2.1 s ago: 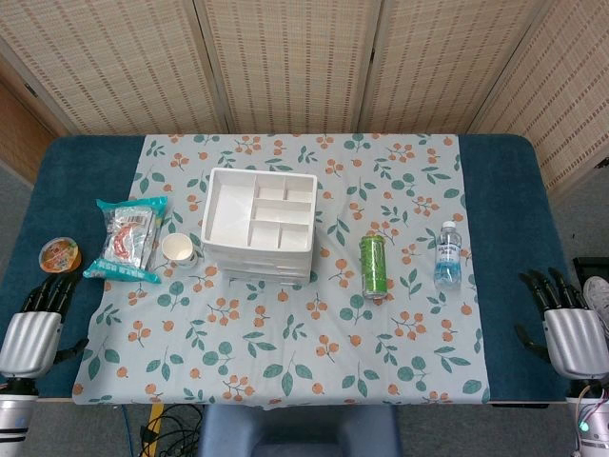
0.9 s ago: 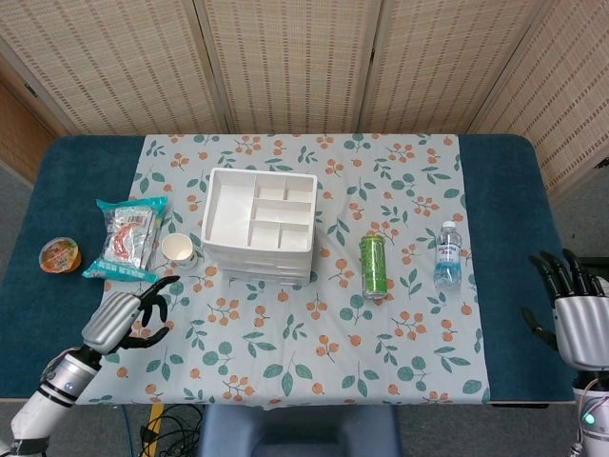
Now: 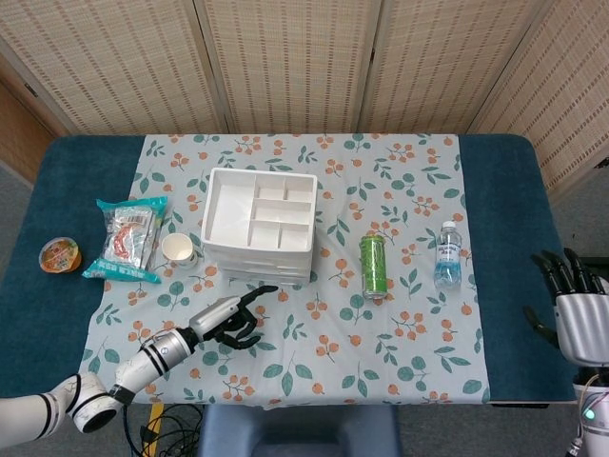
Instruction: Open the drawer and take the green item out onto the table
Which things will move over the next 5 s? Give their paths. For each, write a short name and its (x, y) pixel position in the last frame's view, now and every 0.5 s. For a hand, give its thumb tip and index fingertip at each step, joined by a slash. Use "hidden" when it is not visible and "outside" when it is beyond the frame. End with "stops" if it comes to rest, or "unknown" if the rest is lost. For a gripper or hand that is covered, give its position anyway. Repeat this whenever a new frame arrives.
left robot hand: (260, 337)/(278, 288) (270, 327)/(282, 279) (265, 316)/(272, 270) (274, 317)/(277, 271) (276, 311)/(279, 270) (274, 309)/(280, 274) (272, 319)/(279, 284) (271, 326)/(279, 287) (263, 326)/(271, 287) (255, 328)/(265, 292) (246, 323)/(260, 293)
right robot hand: (526, 308)/(533, 255) (530, 307)/(537, 255) (535, 307)/(544, 255) (540, 309)/(551, 256) (547, 310)/(559, 258) (545, 310)/(556, 258) stops

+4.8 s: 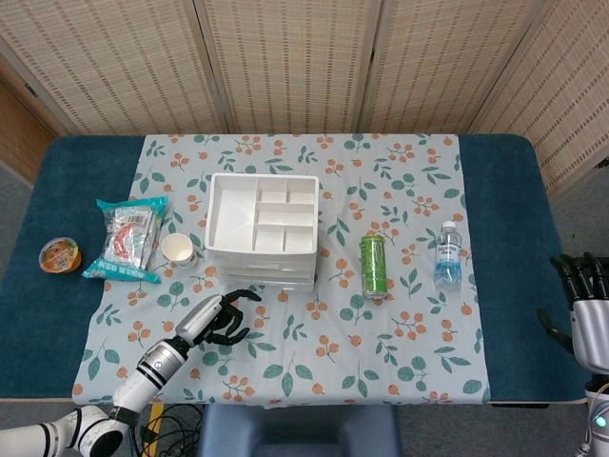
white plastic drawer organizer: (262, 230) (262, 230) (262, 230) (262, 230) (264, 231) (268, 232) (272, 234) stops
clear plastic drawer: (266, 263) (266, 263) (266, 263) (267, 270) (268, 281) (271, 289) (273, 296) (275, 304) stops
small green circuit board: hidden hidden hidden (260, 267) (261, 273) (263, 280) (267, 286) (268, 293) (267, 298) (267, 298) hidden
left robot hand: (248, 328)/(261, 300) (244, 316)/(258, 283) (241, 310)/(257, 278) (244, 316)/(259, 290) (244, 327)/(261, 304) (245, 335)/(263, 313) (247, 342)/(265, 320) (247, 349)/(266, 328) (241, 352)/(264, 325) (245, 325)/(264, 307) (259, 316)/(281, 298)

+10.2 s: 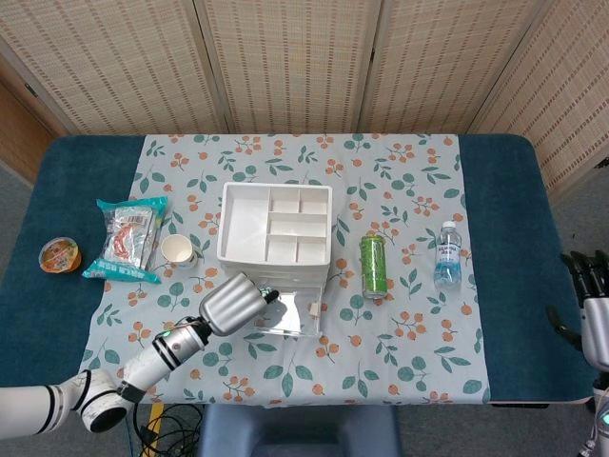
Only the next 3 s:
small green circuit board: (265, 294) (232, 291) (200, 296) (188, 304) (192, 313) (198, 321) (198, 321)
left robot hand: (265, 303)/(278, 294) (231, 298)/(242, 286) (198, 301)/(208, 287) (187, 308)/(197, 296) (186, 316)/(200, 298) (163, 308)/(178, 279) (130, 292)/(141, 257)

